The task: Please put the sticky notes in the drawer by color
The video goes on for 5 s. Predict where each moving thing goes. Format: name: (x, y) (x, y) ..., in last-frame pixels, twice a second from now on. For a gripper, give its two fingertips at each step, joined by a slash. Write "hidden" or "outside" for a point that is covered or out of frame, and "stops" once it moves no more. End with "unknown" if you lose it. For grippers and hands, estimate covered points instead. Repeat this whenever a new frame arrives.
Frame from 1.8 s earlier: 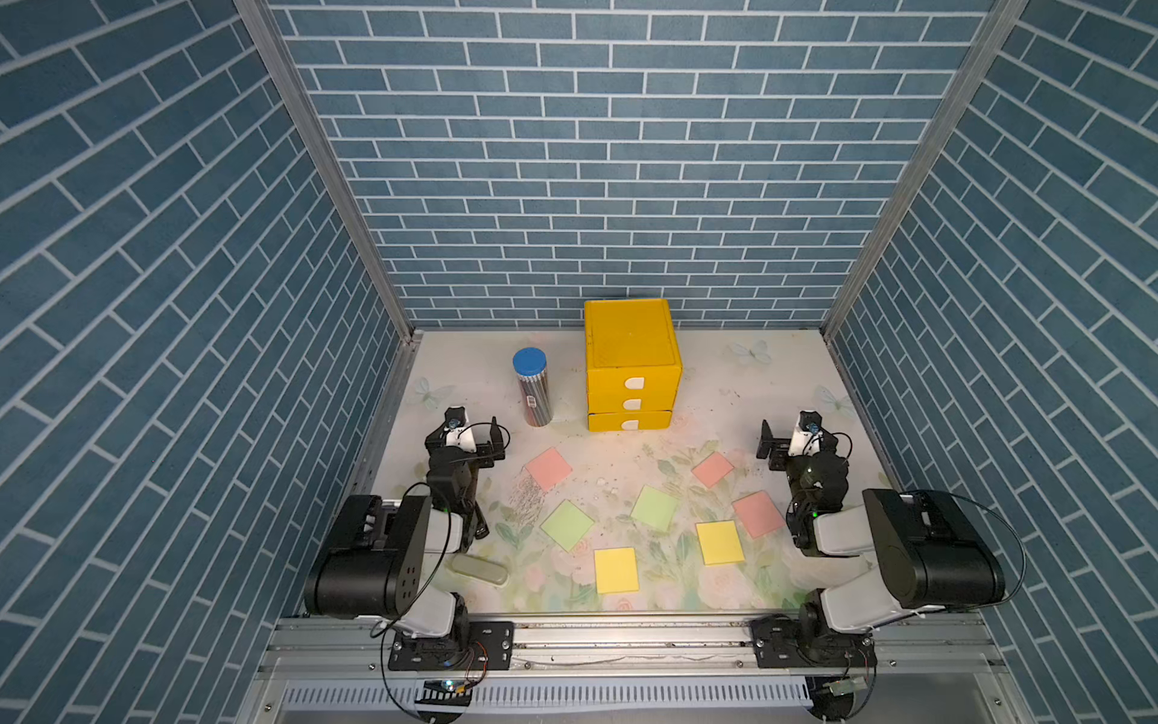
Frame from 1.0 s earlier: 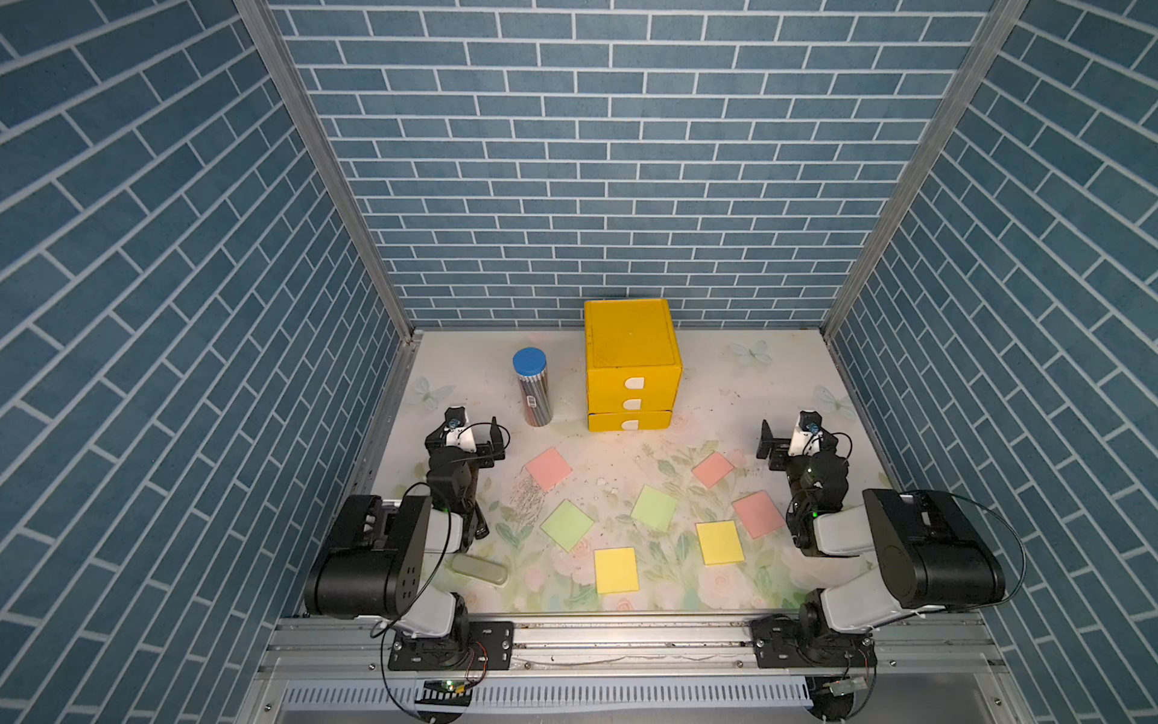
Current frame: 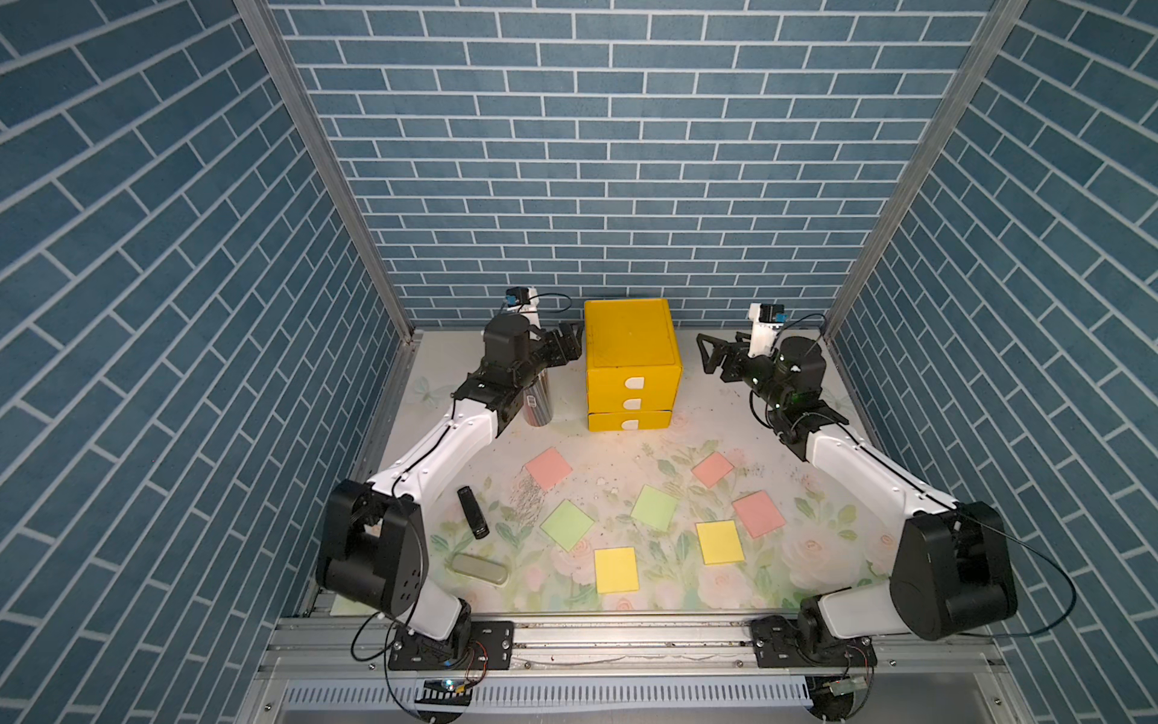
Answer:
robot's left gripper: (546, 331)/(581, 324) (593, 348)/(617, 340) stops
robot's right gripper: (700, 336)/(736, 336) (659, 343)/(683, 344) (669, 352)/(688, 355) (668, 353)/(687, 356) (667, 356)/(689, 358) (679, 375)/(703, 343) (660, 407)/(671, 373) (651, 402)/(660, 371) (643, 402)/(650, 372) (644, 398)/(648, 373) (646, 425)/(650, 399)

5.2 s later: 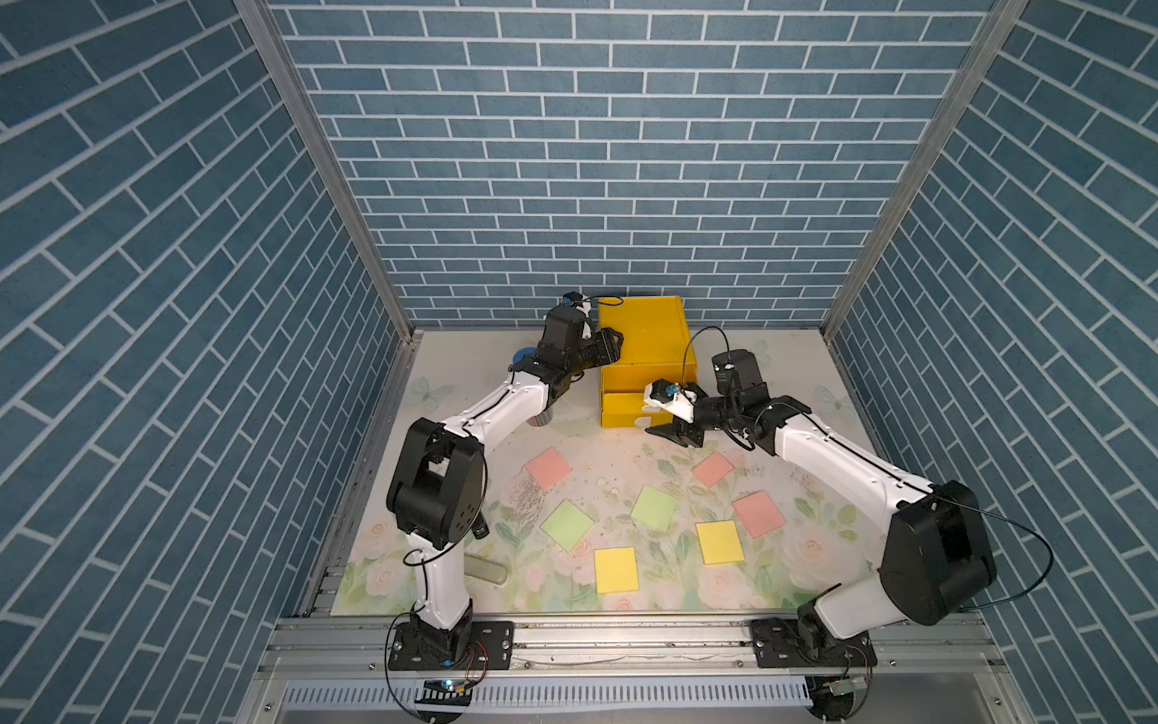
robot's left gripper: (600, 342)/(623, 337) (601, 341)/(623, 336) (598, 341)/(626, 335) (594, 338)/(630, 329) (597, 335)/(632, 326) (575, 328)/(614, 320) (563, 357)/(605, 356) (563, 360)/(604, 361) stops
robot's right gripper: (646, 432)/(650, 406) (640, 451)/(646, 423) (637, 447)/(644, 417) (638, 452)/(646, 419) (640, 455)/(650, 419) (681, 384)/(708, 367) (734, 458)/(779, 464) (745, 503)/(792, 512) (739, 510)/(784, 517) stops

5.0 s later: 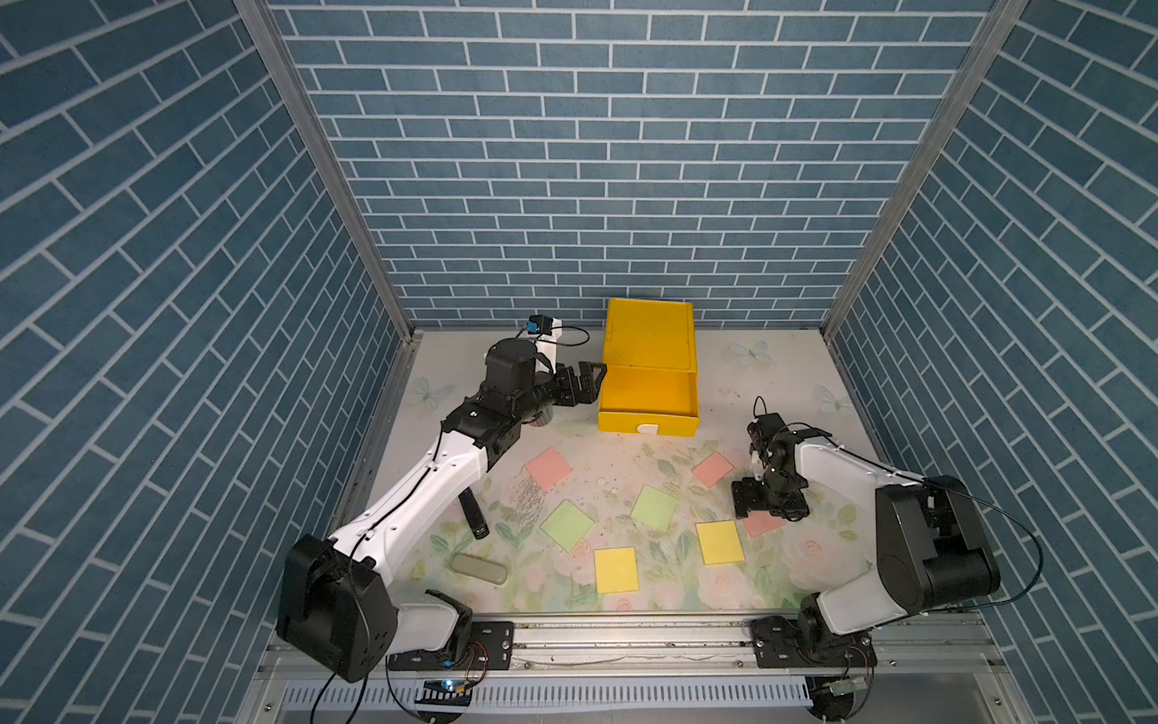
pink sticky note pad: (758, 514) (756, 514) (756, 510) (753, 454) (698, 369) (660, 391) (661, 395) (664, 396) (659, 398) stops
robot's left gripper: (565, 366)/(605, 367) (564, 372)/(604, 374) (561, 369)/(602, 371) (562, 373)/(602, 375) (561, 381)/(601, 381) (555, 387)/(595, 387) (552, 390)/(593, 390) (537, 399)/(580, 398) (514, 447)/(559, 440) (512, 485)/(555, 477) (526, 484)/(568, 475)
robot's right gripper: (738, 516)/(780, 516) (734, 518)/(777, 518) (737, 517)/(772, 516) (734, 453)/(769, 455) (686, 371)/(722, 370) (641, 393)/(676, 389) (643, 402)/(678, 399) (642, 398)/(681, 395) (638, 393)/(677, 390) (654, 395)/(692, 391) (669, 399)/(706, 393)

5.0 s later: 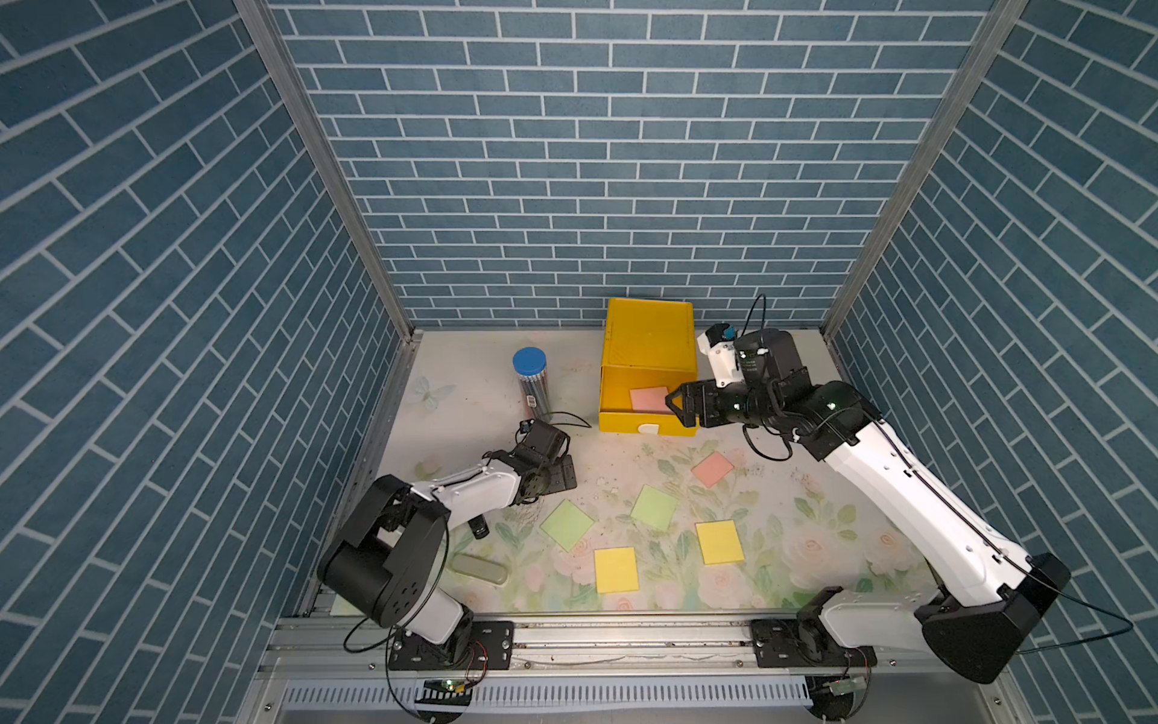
robot's left gripper: (526, 484)/(568, 475) (533, 469)/(574, 460) (540, 464)/(578, 460) (537, 467)/(577, 464) (542, 468)/(577, 465) (542, 468)/(574, 466) (530, 482)/(563, 481) (529, 466)/(569, 463) (514, 488)/(558, 483) (517, 491)/(560, 488) (524, 488)/(557, 486)
robot's right gripper: (668, 399)/(705, 394) (679, 401)/(718, 395) (688, 402)/(727, 395) (689, 400)/(728, 393) (688, 399)/(726, 393) (688, 400)/(726, 393) (689, 405)/(727, 398) (689, 416)/(728, 409) (695, 423)/(734, 416) (697, 427)/(736, 420) (702, 430)/(741, 422)

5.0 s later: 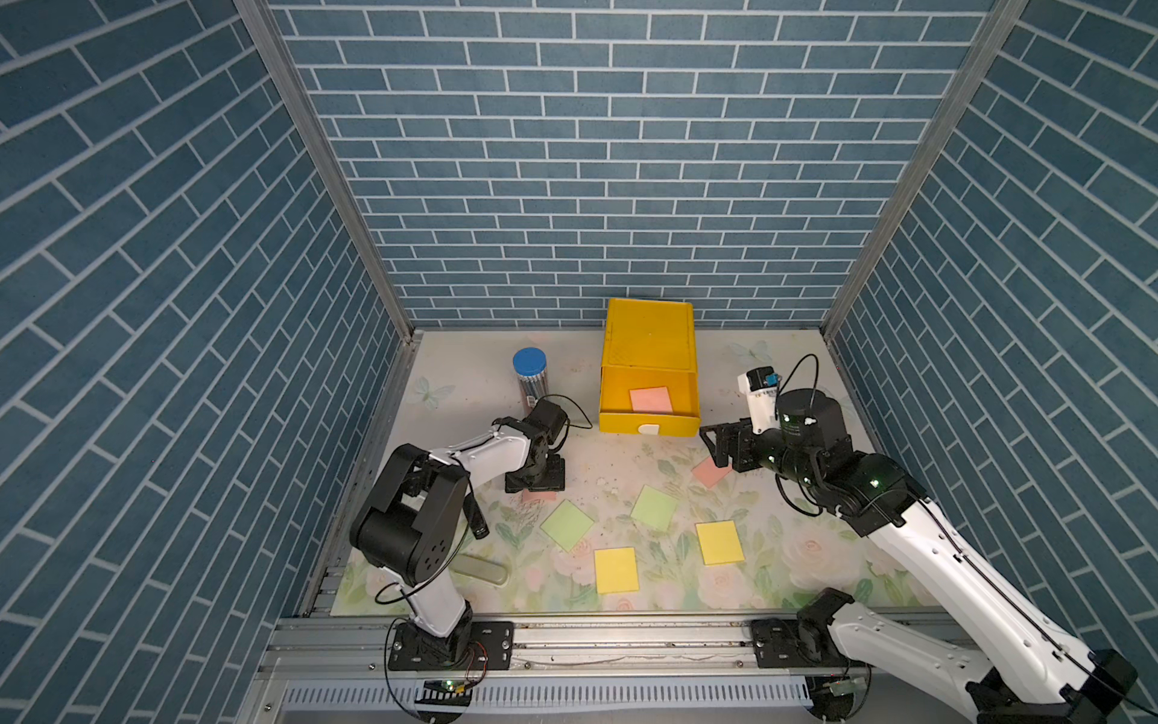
pink sticky note pad: (539, 485) (539, 485) (539, 447) (559, 403) (604, 378) (636, 389) (644, 397) stops
robot's left gripper: (524, 488)/(557, 486) (523, 488)/(554, 486) (527, 453)/(558, 450) (542, 404)/(574, 401) (583, 372)/(616, 371) (628, 392)/(658, 396) (624, 401)/(659, 407) (625, 390)/(671, 397) (616, 370)/(666, 375) (577, 373)/(626, 376) (559, 385)/(607, 390)
robot's right gripper: (702, 430)/(741, 422) (703, 427)/(741, 420) (701, 431)/(739, 424) (719, 439)/(757, 435) (719, 450)/(757, 446) (722, 451)/(760, 448) (720, 455)/(757, 452) (716, 473)/(759, 473) (705, 471)/(745, 469) (691, 483)/(730, 490) (689, 466)/(722, 471)

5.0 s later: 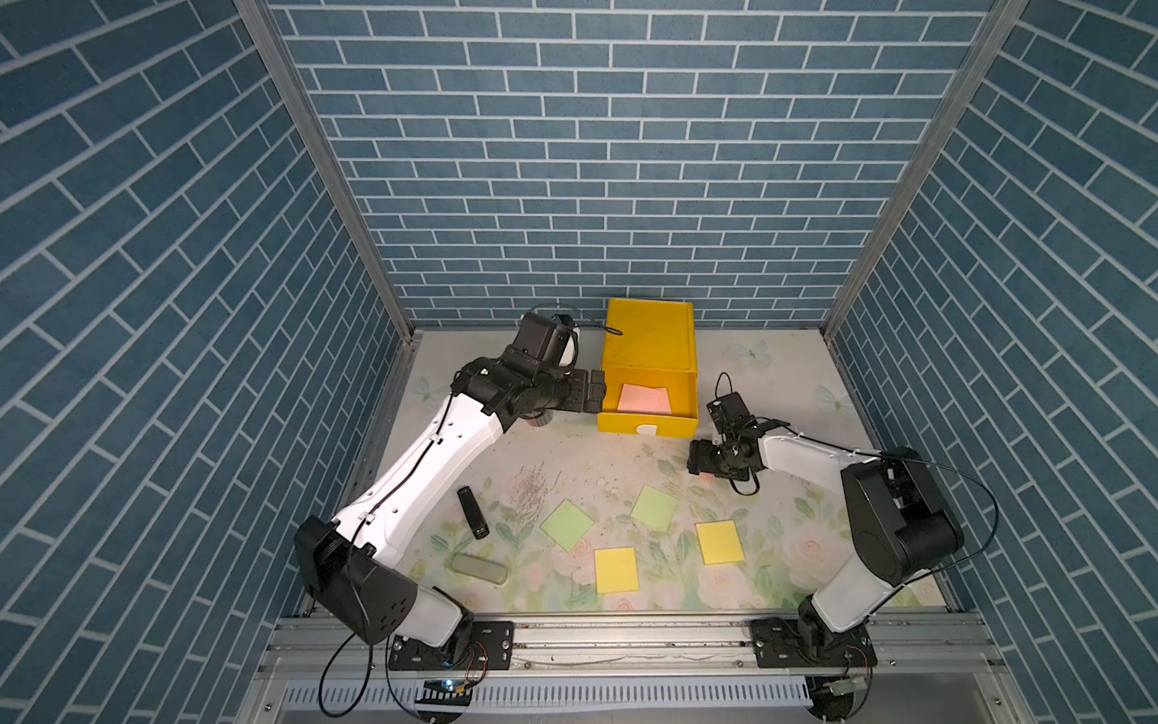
pink sticky note pad: (713, 469) (713, 469) (717, 467) (717, 465) (723, 452) (718, 407) (686, 375) (662, 389) stops
robot's left gripper: (557, 386)/(605, 390) (553, 386)/(600, 389) (556, 385)/(603, 388) (557, 389)/(603, 392) (557, 390)/(603, 393) (550, 394)/(596, 396) (549, 396)/(596, 396) (555, 398)/(600, 397) (568, 377)/(612, 376) (586, 340)/(619, 336) (598, 347)/(621, 344)
robot's right gripper: (689, 465)/(722, 471) (702, 469)/(737, 471) (703, 466)/(729, 468) (703, 467)/(724, 468) (712, 469)/(732, 471) (717, 392)/(738, 395) (662, 382)/(681, 381) (648, 391)/(668, 388) (646, 394)/(674, 389) (661, 394)/(677, 390) (635, 438)/(646, 433)

